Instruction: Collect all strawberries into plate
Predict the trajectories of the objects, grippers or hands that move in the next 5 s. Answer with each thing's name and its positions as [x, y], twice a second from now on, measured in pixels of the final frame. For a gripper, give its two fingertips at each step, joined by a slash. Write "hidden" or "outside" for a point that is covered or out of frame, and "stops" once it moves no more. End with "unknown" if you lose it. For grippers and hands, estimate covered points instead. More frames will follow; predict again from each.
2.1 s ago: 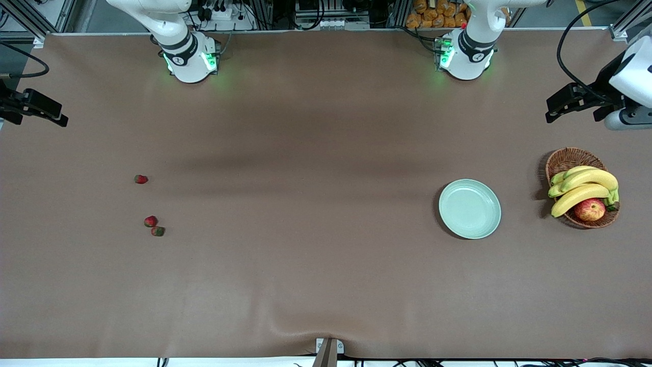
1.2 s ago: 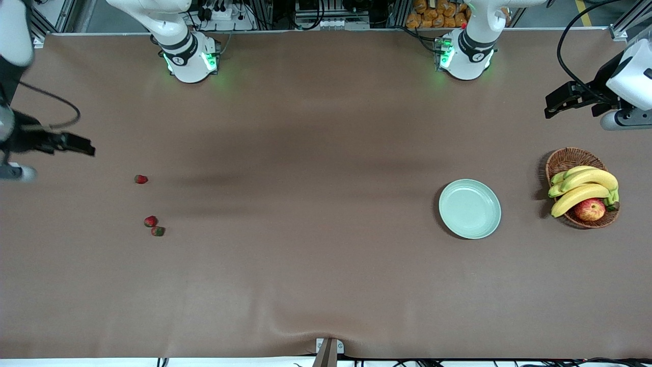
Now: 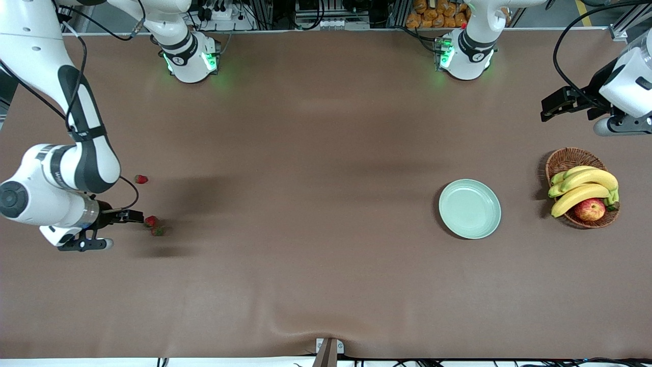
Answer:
red strawberry: [151, 221] [151, 221] [151, 221] [151, 221] [151, 221] [151, 222] [150, 224] [136, 219] [180, 210] [234, 201] [288, 191]
robot's left gripper: [543, 119]/[586, 116] [542, 120]/[584, 118] [544, 120]/[587, 118] [550, 117]/[593, 115] [550, 117]/[594, 114] [558, 115]/[601, 113] [559, 112]/[602, 109] [559, 112]/[603, 109] [560, 112]/[604, 109] stops
robot's right gripper: [113, 221]/[141, 220] [121, 215]/[147, 215] [130, 215]/[155, 217] [134, 216]/[159, 218] [137, 216]/[161, 218] [144, 218]/[158, 219] [146, 221]/[154, 221] [132, 216]/[141, 215] [162, 216]/[171, 212] [210, 219]/[220, 215] [275, 213]/[285, 210]

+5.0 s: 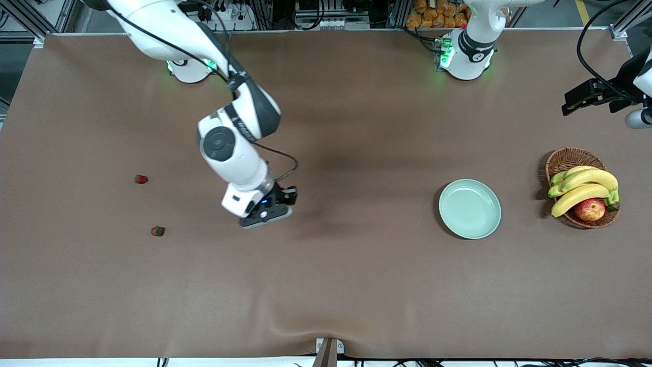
red strawberry: [291, 191] hidden hidden hidden [357, 209] [357, 214] [354, 222] hidden hidden hidden hidden
robot's left gripper: [564, 112]/[608, 109] [557, 114]/[600, 112] [555, 117]/[598, 115] [551, 118]/[594, 116] [494, 145]/[532, 141] [396, 204]/[426, 202] [363, 219]/[389, 212] [348, 231]/[369, 216] [350, 231]/[364, 218] [352, 225]/[359, 218] [371, 231]/[379, 224]
robot's right gripper: [278, 213]/[288, 210] [325, 197]/[334, 193] [340, 193]/[348, 189] [335, 198]/[353, 191] [305, 215]/[333, 206] [231, 226]/[261, 223] [155, 223]/[184, 227] [138, 225]/[165, 232] [145, 228]/[171, 234] stops

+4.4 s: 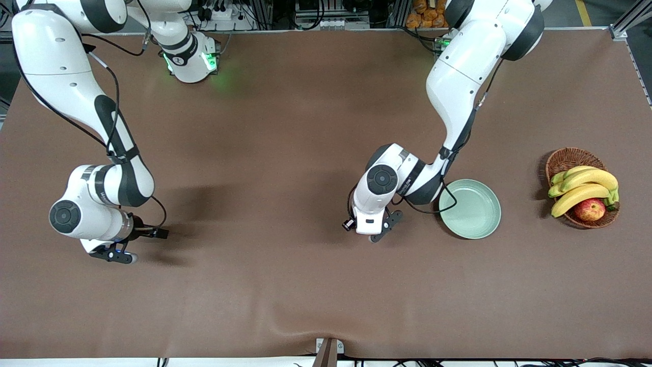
dark red and green strawberry: hidden hidden hidden hidden [178, 232] [212, 233] [230, 232] [256, 226] [301, 213] [336, 199] [339, 198]
robot's left gripper: [350, 227]/[360, 217] [362, 231]/[369, 223] [427, 222]/[435, 215] [453, 206]/[462, 200] [455, 211]/[480, 197] [420, 205]/[446, 191] [389, 204]/[414, 189] [389, 212]/[413, 195] stops
robot's right gripper: [139, 229]/[164, 234] [145, 227]/[169, 232] [143, 228]/[167, 234] [148, 229]/[165, 233] [157, 231]/[167, 233] [215, 232]/[225, 231] [220, 235]/[230, 233] [251, 227]/[261, 226] [294, 214]/[304, 215] [332, 201]/[341, 202] [330, 201]/[347, 204]

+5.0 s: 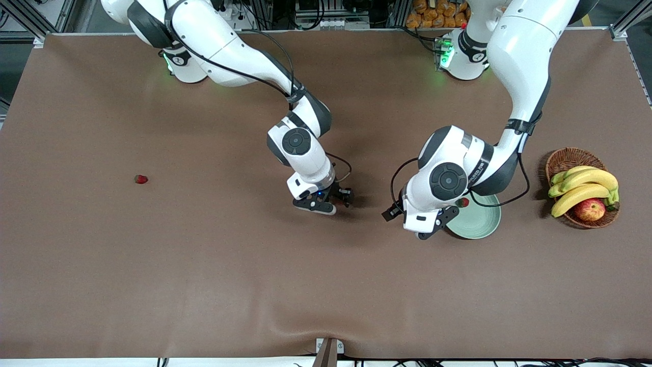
dark red and green strawberry: [339, 198] [338, 198] hidden hidden hidden hidden hidden hidden hidden hidden [454, 222]
robot's left gripper: [390, 213]/[413, 196] [373, 215]/[392, 196] [337, 211]/[354, 191] [334, 205]/[347, 188] [332, 204]/[343, 189] [335, 202]/[341, 195] [364, 214]/[370, 206] [435, 209]/[443, 203] [461, 206]/[471, 199] [447, 210]/[472, 195] [408, 203]/[432, 187]
robot's right gripper: [329, 202]/[347, 205] [277, 215]/[304, 222] [199, 214]/[226, 223] [132, 198]/[160, 205] [109, 192]/[135, 192] [124, 185]/[148, 183] [125, 179]/[149, 178] [127, 177]/[150, 176] [132, 177]/[151, 177] [139, 178]/[147, 178] [134, 188]/[144, 187]

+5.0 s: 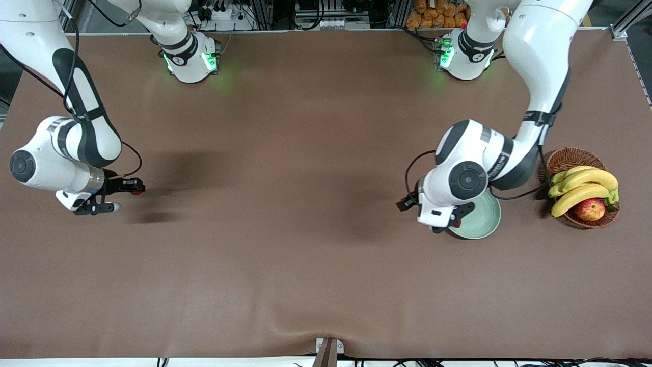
red strawberry: [137, 191] [165, 203] [202, 213] [246, 219] [292, 221] [320, 208] [326, 203] stops
robot's left gripper: [405, 203]/[429, 186] [372, 205]/[394, 189] [382, 215]/[404, 197] [390, 214]/[411, 195] [397, 213]/[418, 193] [398, 209]/[420, 190] [397, 208]/[418, 188] [384, 210]/[406, 191] [347, 209]/[367, 192] [321, 215]/[339, 197] [320, 214]/[337, 196]
robot's right gripper: [134, 189]/[143, 188] [165, 204]/[175, 202] [199, 212]/[209, 212] [247, 217]/[256, 219] [288, 220]/[297, 223] [316, 206]/[325, 209] [320, 198]/[333, 204] [289, 212]/[313, 220] [224, 218]/[250, 223] [168, 205]/[196, 208] [114, 187]/[146, 185]

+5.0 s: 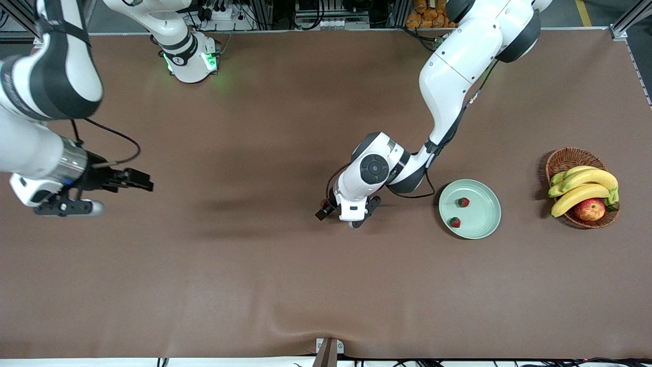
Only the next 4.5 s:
red strawberry: [326, 203] [326, 203] [326, 203] hidden hidden hidden hidden [485, 214] [479, 216] [479, 216]
robot's left gripper: [320, 214]/[337, 196] [320, 215]/[334, 200] [321, 212]/[328, 203] [320, 214]/[326, 208] [380, 221]/[386, 213] [451, 215]/[458, 209] [468, 211]/[476, 205] [483, 217]/[499, 208] [502, 208]/[532, 194] [515, 170]/[553, 158]
robot's right gripper: [119, 189]/[151, 187] [65, 164]/[104, 159] [47, 146]/[89, 142] [35, 127]/[79, 128] [44, 127]/[86, 128] [44, 130]/[85, 131] [44, 135]/[85, 136] [44, 135]/[85, 136] [44, 141]/[85, 142] [32, 140]/[73, 143]

